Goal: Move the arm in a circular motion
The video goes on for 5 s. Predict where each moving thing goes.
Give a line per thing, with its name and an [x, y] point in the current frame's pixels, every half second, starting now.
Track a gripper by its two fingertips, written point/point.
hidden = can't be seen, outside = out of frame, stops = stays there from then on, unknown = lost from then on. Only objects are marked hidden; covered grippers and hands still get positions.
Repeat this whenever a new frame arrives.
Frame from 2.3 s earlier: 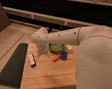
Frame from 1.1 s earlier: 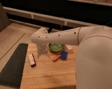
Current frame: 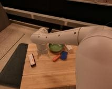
robot's right gripper: [39, 59]/[50, 58] [39, 59]/[50, 58] [39, 59]/[50, 58] [43, 62]/[54, 60] [52, 66]/[64, 67] [63, 64]/[75, 68] [70, 57]/[81, 61] [71, 51]/[81, 55] [61, 46]/[71, 48] [50, 46]/[60, 46] [41, 47]/[51, 45]

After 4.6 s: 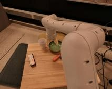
robot's right gripper: [48, 46]/[58, 46] [40, 47]/[49, 45] [31, 52]/[41, 48] [27, 58]/[37, 54] [27, 67]/[38, 62] [33, 74]/[45, 69] [46, 74]/[59, 73] [64, 71]/[76, 74] [79, 65]/[91, 70] [78, 55]/[90, 60] [70, 48]/[81, 52]

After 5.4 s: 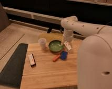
robot's right gripper: [62, 46]/[72, 48] [52, 45]/[61, 45] [43, 45]/[52, 44] [35, 47]/[44, 45] [27, 52]/[37, 49] [23, 59]/[34, 55] [24, 67]/[35, 62] [28, 73]/[40, 68] [39, 77]/[52, 74] [56, 73]/[69, 75] [75, 71]/[88, 77]

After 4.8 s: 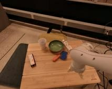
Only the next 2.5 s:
robot's right gripper: [69, 71]/[82, 77] [84, 68]/[97, 76] [92, 62]/[105, 70] [92, 56]/[104, 63] [85, 50]/[96, 56] [78, 46]/[88, 49]

